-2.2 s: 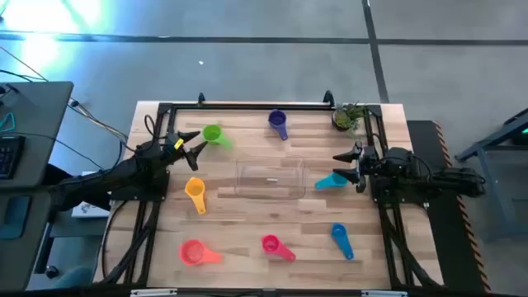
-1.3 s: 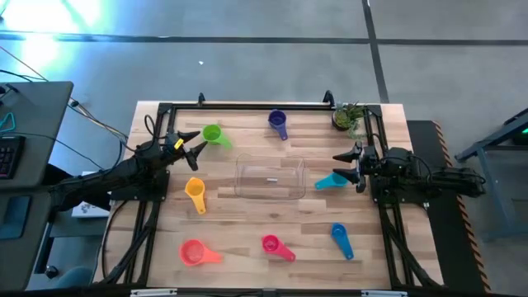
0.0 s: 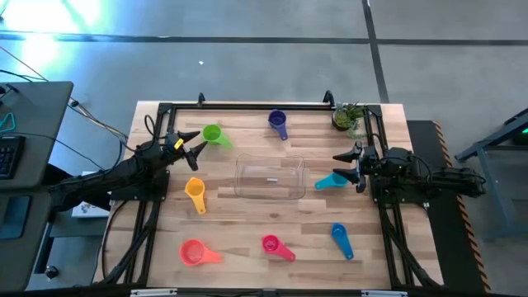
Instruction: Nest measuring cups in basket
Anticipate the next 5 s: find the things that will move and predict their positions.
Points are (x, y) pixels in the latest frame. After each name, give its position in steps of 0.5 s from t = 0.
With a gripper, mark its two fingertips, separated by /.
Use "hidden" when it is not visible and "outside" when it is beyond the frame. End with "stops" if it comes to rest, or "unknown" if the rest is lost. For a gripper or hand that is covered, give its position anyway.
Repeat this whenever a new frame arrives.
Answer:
robot's left gripper: (201, 133)/(207, 142) (201, 133)/(207, 142) (201, 133)/(207, 142) (201, 133)/(207, 142) (201, 133)/(207, 142) (201, 131)/(207, 140) (193, 120)/(200, 130) (193, 116)/(200, 127) (197, 114)/(205, 125) (206, 114)/(213, 124) (216, 114)/(221, 125)
robot's right gripper: (332, 170)/(332, 158) (332, 170)/(332, 158) (332, 170)/(332, 158) (333, 170)/(332, 158) (333, 170)/(332, 158) (333, 170)/(332, 158) (332, 170)/(332, 158) (332, 168)/(332, 157) (334, 163)/(334, 153) (338, 156)/(338, 145) (342, 146)/(343, 134)

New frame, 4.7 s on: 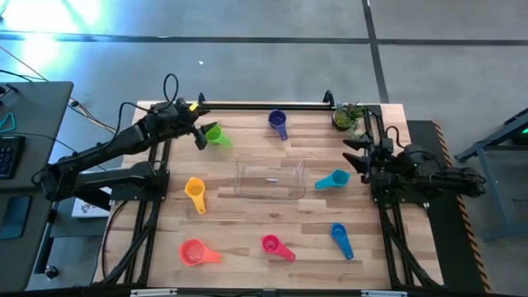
robot's left gripper: (211, 112)/(217, 122) (219, 119)/(224, 130) (219, 129)/(222, 142) (213, 132)/(216, 144) (211, 131)/(215, 143) stops
robot's right gripper: (342, 153)/(342, 141) (336, 142)/(338, 129) (309, 134)/(313, 120) (285, 123)/(290, 109) (279, 114)/(285, 102) (288, 102)/(296, 92) (302, 109)/(310, 100) (310, 130)/(318, 122) (319, 158)/(327, 149) (327, 177)/(335, 167) (329, 190)/(338, 180)

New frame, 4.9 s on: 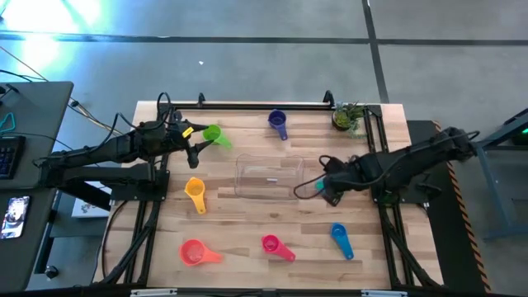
robot's left gripper: (209, 128)/(214, 140) (209, 128)/(214, 140) (210, 129)/(215, 141) (212, 130)/(216, 142) (215, 137)/(218, 149) (215, 137)/(218, 149) (215, 136)/(219, 148) stops
robot's right gripper: (329, 187)/(337, 177) (323, 199)/(331, 190) (319, 199)/(326, 189) (328, 190)/(337, 180) (329, 189)/(338, 180) (334, 190)/(342, 180) (341, 189)/(344, 177) (348, 188)/(352, 176) (344, 187)/(348, 175) (338, 190)/(343, 178) (337, 190)/(341, 178)

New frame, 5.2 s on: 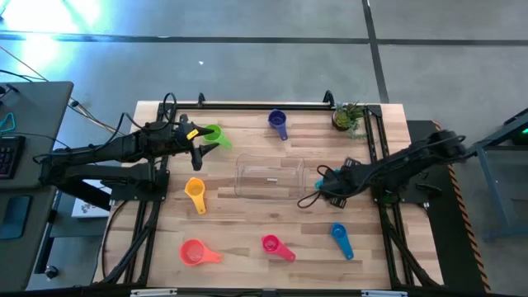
teal measuring cup: (334, 179) (334, 179) (334, 179) (334, 178) (335, 178) (335, 179) (336, 179) (333, 187) (320, 205) (314, 219) (310, 223)
robot's right gripper: (337, 187)/(342, 176) (338, 187)/(342, 179) (340, 187)/(341, 183) (341, 185)/(341, 185) (341, 185)/(341, 185) (340, 186)/(340, 186) (344, 189)/(344, 189) (335, 196)/(335, 196) (325, 214)/(325, 214) (320, 229)/(320, 229) (315, 231)/(315, 231)

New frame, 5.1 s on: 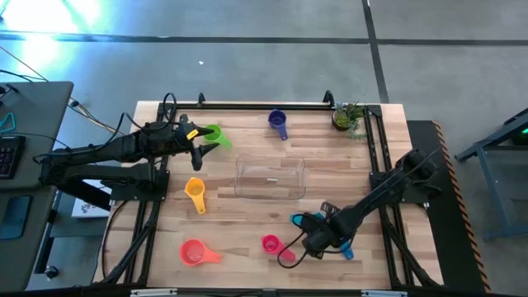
robot's left gripper: (215, 131)/(219, 143) (215, 131)/(219, 143) (215, 131)/(219, 143) (215, 131)/(219, 143) (215, 131)/(219, 143) (215, 131)/(219, 143) (215, 131)/(219, 143) (215, 131)/(219, 143) (210, 127)/(215, 138) (205, 119)/(212, 130) (206, 114)/(213, 125)
robot's right gripper: (313, 231)/(313, 231) (311, 229)/(312, 229) (309, 226)/(309, 225) (309, 229)/(310, 228) (311, 230)/(311, 229) (310, 232)/(312, 227) (307, 234)/(310, 227) (308, 229)/(311, 222) (304, 206)/(307, 198) (297, 173)/(299, 165) (299, 145)/(302, 137)

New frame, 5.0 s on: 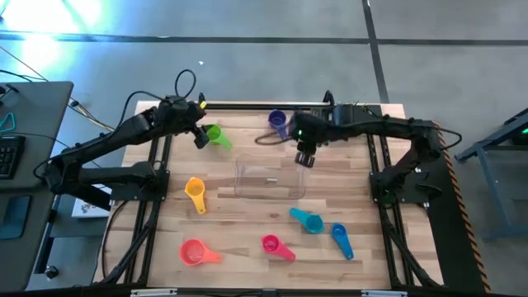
robot's left gripper: (206, 114)/(213, 125) (207, 117)/(213, 127) (208, 128)/(213, 137) (208, 131)/(210, 142) (207, 134)/(208, 145) (208, 135)/(209, 145) (210, 136)/(211, 143) (210, 136)/(211, 143) (212, 140)/(213, 147) stops
robot's right gripper: (299, 145)/(302, 137) (299, 130)/(301, 123) (300, 126)/(303, 119) stops

